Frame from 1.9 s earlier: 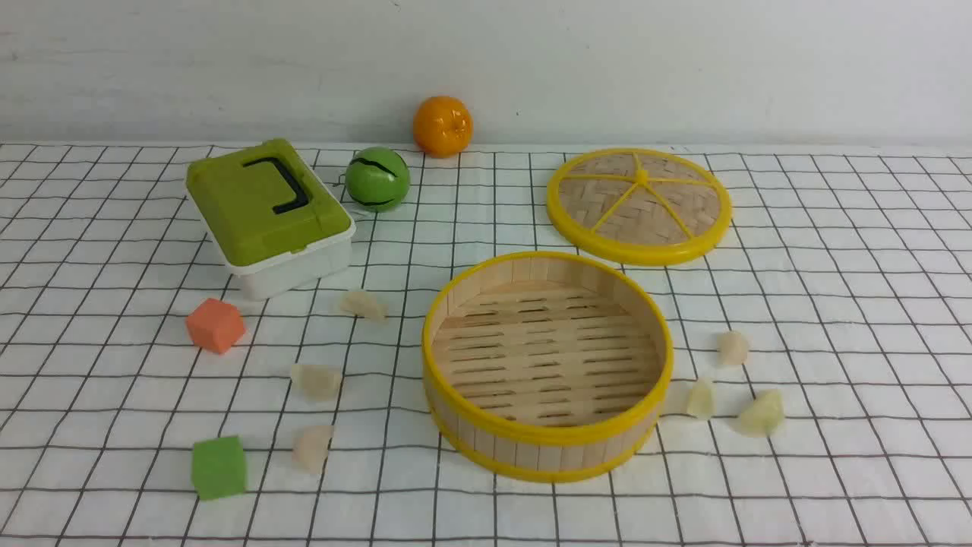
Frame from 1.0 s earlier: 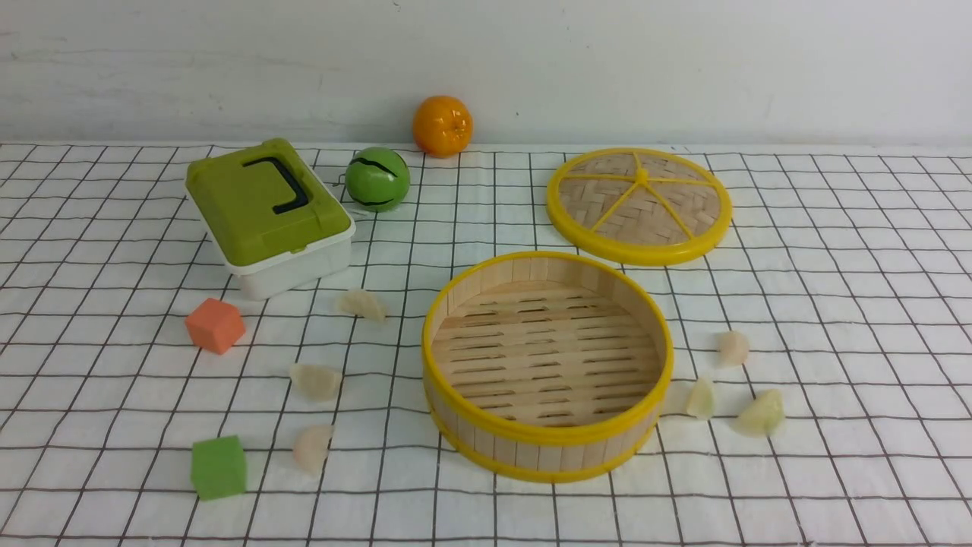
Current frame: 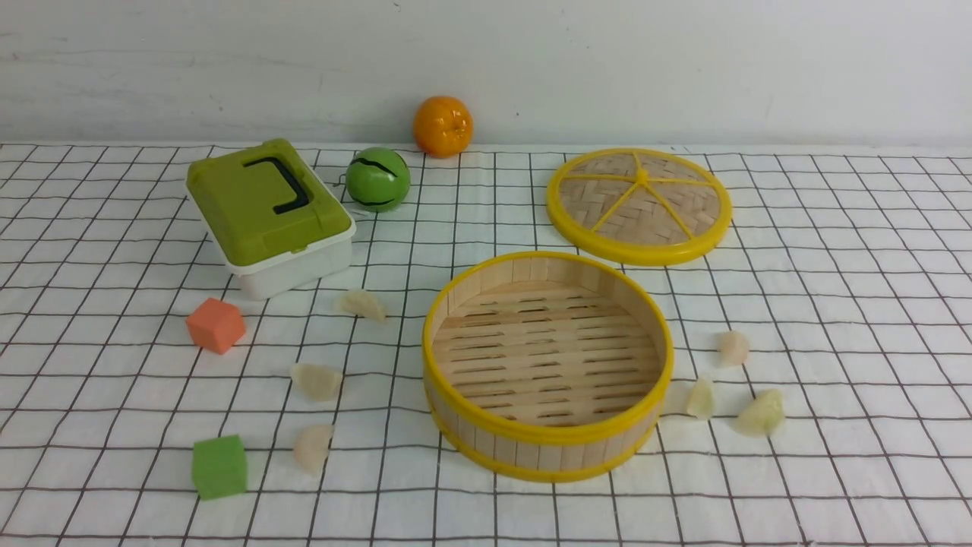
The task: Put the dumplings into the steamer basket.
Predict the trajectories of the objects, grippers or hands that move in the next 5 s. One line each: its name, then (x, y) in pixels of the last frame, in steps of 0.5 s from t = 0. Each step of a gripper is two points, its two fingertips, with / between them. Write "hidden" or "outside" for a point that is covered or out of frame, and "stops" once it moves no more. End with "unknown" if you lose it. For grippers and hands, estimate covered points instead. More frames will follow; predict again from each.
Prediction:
robot's left gripper: outside outside outside outside outside outside outside outside (319, 313)/(320, 313) (347, 259)/(378, 246) (340, 294)/(377, 265)
robot's right gripper: outside outside outside outside outside outside outside outside outside (875, 543)/(878, 541) (861, 532)/(864, 531)

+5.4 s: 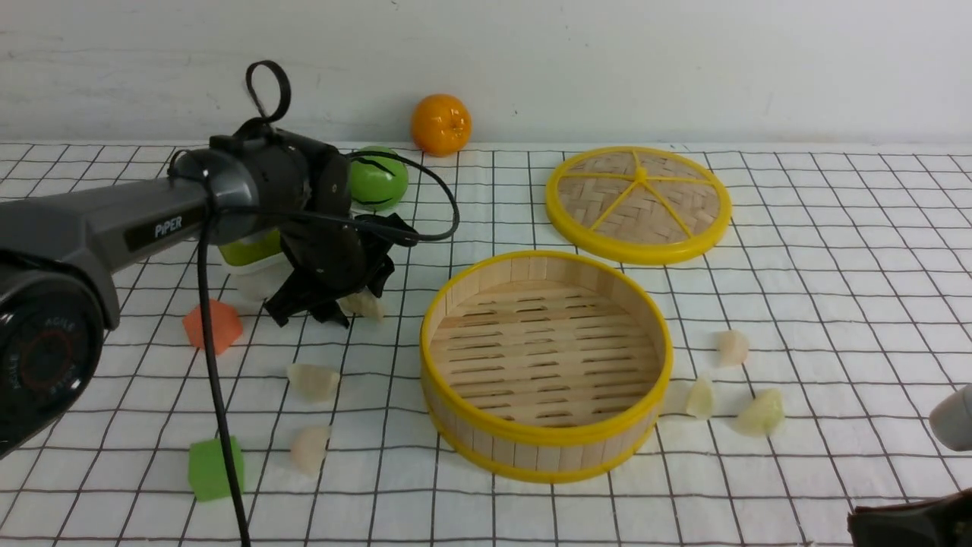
pale white dumpling: (361, 305) (413, 303) (493, 296) (516, 304) (507, 318) stops
robot's left gripper: (346, 309)/(376, 286) (349, 293)/(362, 287) (437, 251)/(452, 247) (516, 289)/(530, 289) (508, 301)/(524, 298) (494, 280)/(534, 276) (388, 124)/(437, 124) (314, 305)/(338, 304) (251, 321)/(251, 321) (286, 342)/(323, 320) (296, 375)/(334, 351)

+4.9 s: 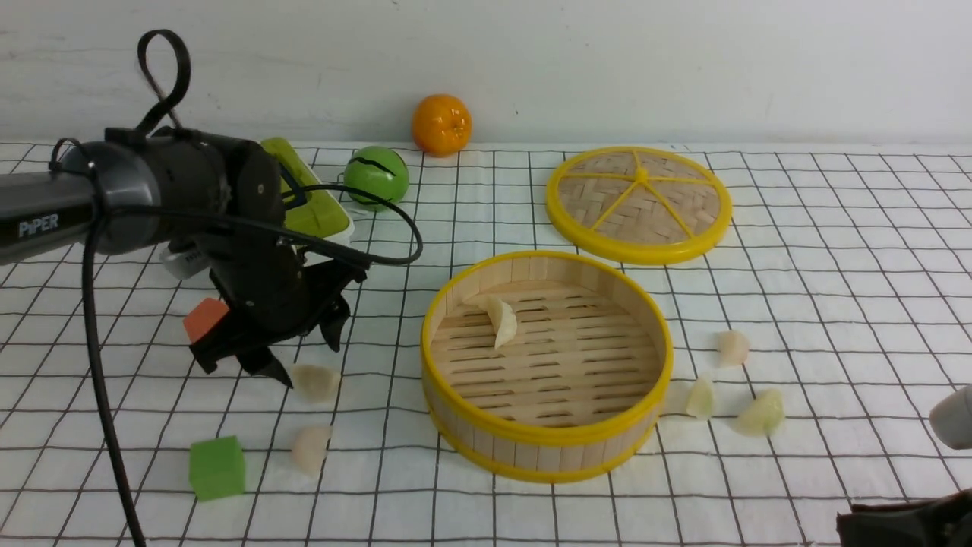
pale white dumpling: (316, 381) (315, 367) (409, 306) (555, 278) (566, 311) (576, 312) (598, 313) (607, 313) stops
robot's left gripper: (290, 364)/(333, 335) (304, 380)/(327, 369) (380, 276)/(405, 266) (568, 268)/(592, 262) (569, 294)/(572, 293) (546, 300)/(568, 295) (510, 194)/(546, 188) (315, 259)/(355, 259) (295, 403)/(330, 401) (311, 424)/(337, 424) (305, 430)/(338, 430)
robot's right gripper: (847, 532)/(860, 527) (842, 536)/(857, 530) (841, 537)/(858, 531) (840, 536)/(857, 530) (838, 539)/(858, 532) stops

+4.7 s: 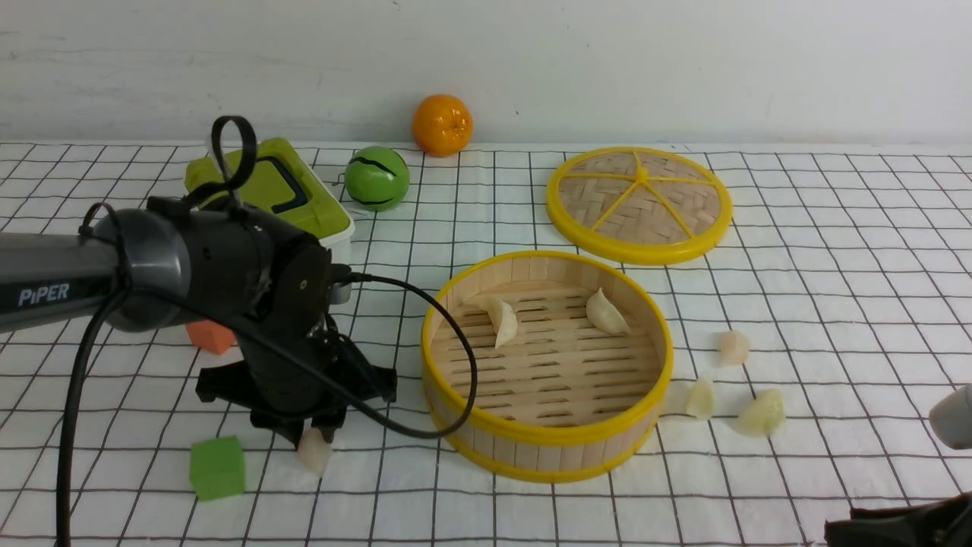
pale pink dumpling: (313, 450) (313, 451) (365, 352) (527, 281) (536, 300) (545, 319) (550, 330) stops
robot's left gripper: (310, 424)/(337, 424) (309, 434)/(338, 434) (325, 353)/(351, 350) (519, 261)/(543, 257) (542, 298)/(563, 294) (544, 317)/(564, 314) (545, 308)/(574, 305) (518, 162)/(549, 161) outside outside outside
robot's right gripper: (834, 540)/(859, 532) (834, 544)/(859, 535) outside/(859, 539) outside/(859, 539) outside/(859, 540) outside/(859, 540) outside/(860, 540) (833, 532)/(862, 522) (844, 540)/(876, 533) (793, 374)/(861, 377) (737, 401)/(795, 418)

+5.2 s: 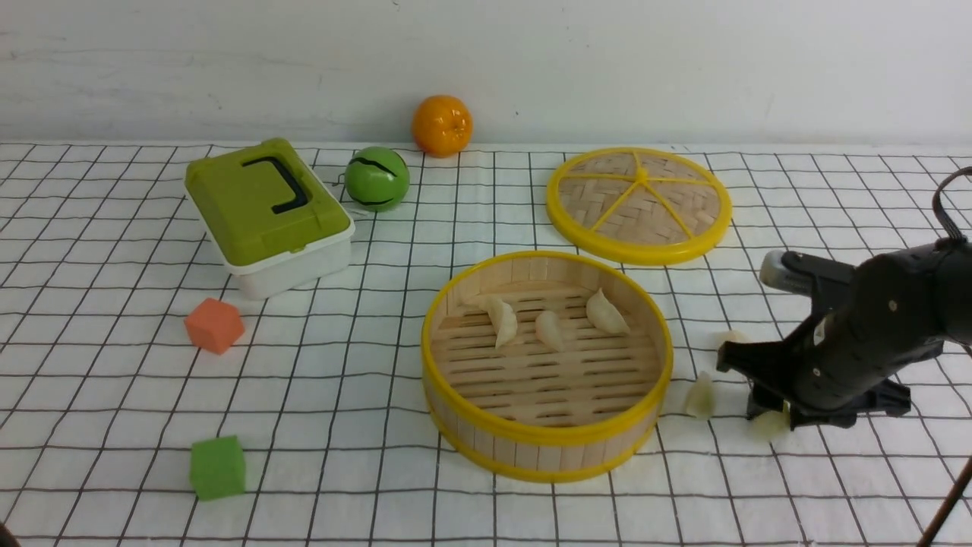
pale green dumpling: (770, 418) (814, 395) (591, 360) (529, 363) (524, 376) (519, 386) stops
pale pink dumpling: (734, 348) (734, 348) (734, 348) (734, 348) (734, 348) (734, 348) (733, 349) (744, 343) (723, 342) (628, 371) (570, 387)
robot's left gripper: outside outside outside outside outside (17, 428)/(21, 429) (23, 430)/(28, 431) (46, 435)/(53, 436) stops
robot's right gripper: (747, 407)/(785, 417) (804, 394)/(842, 395) (548, 316)/(582, 308) (499, 381)/(530, 374) (485, 347)/(544, 330) (733, 306)/(800, 293) (720, 316)/(766, 326) (728, 345)/(752, 348) (728, 250)/(752, 252) (547, 370)/(567, 364) (537, 380)/(579, 367)

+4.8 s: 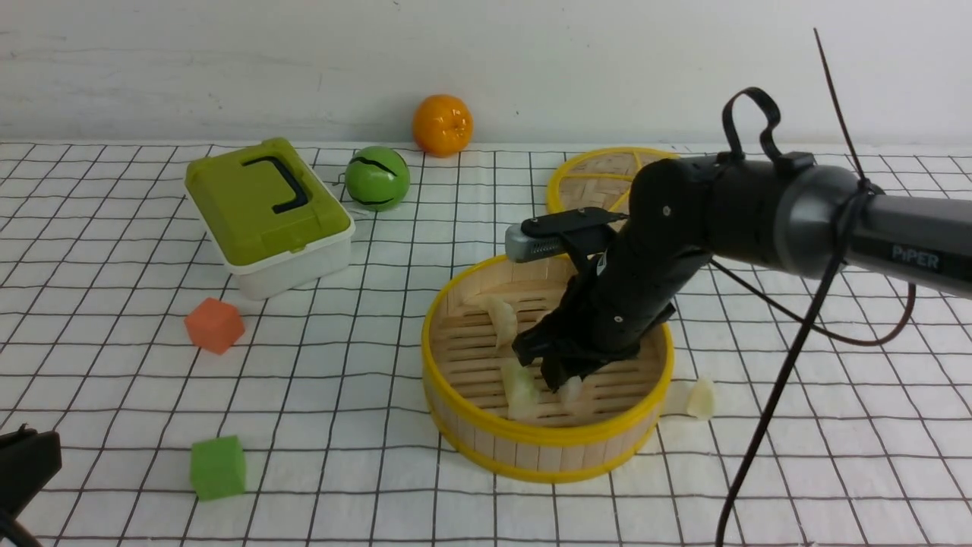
pale green dumpling: (700, 400) (700, 400) (700, 400) (700, 402) (739, 417) (678, 311) (639, 334) (621, 369) stops
robot's right gripper: (547, 378)/(571, 371) (546, 307)/(600, 296) (707, 377)/(762, 387) (688, 388)/(730, 394) (713, 405)/(737, 405) (707, 284)/(732, 281) (592, 355)/(615, 349) (596, 362)/(632, 353) (594, 326)/(642, 315) (867, 167)/(868, 167) outside

